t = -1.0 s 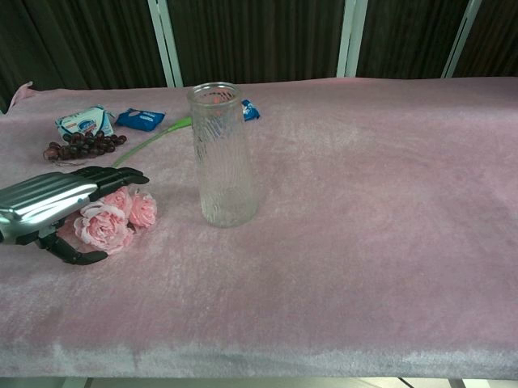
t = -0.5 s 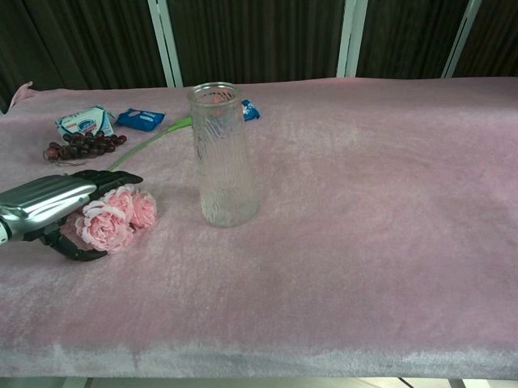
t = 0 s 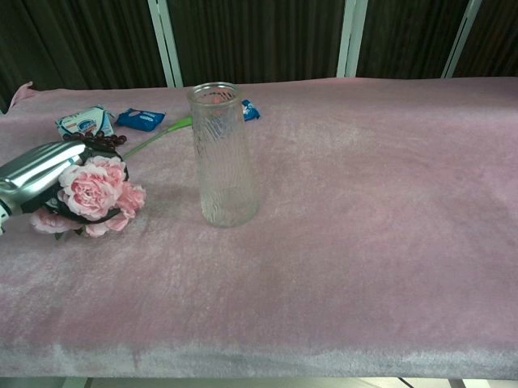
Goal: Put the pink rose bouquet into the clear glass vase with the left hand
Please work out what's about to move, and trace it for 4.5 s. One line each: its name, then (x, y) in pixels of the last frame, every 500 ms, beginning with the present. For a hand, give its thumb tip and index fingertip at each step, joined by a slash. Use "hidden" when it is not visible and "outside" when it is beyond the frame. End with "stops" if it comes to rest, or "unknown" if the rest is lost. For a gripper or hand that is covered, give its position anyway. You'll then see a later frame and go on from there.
pink rose bouquet: (91, 199) (47, 85) (99, 29) (153, 24) (170, 21) (163, 28) (168, 44) (192, 53) (204, 58) (208, 57)
left robot hand: (120, 210)/(126, 179) (79, 70)/(97, 55) outside outside outside outside outside outside outside outside

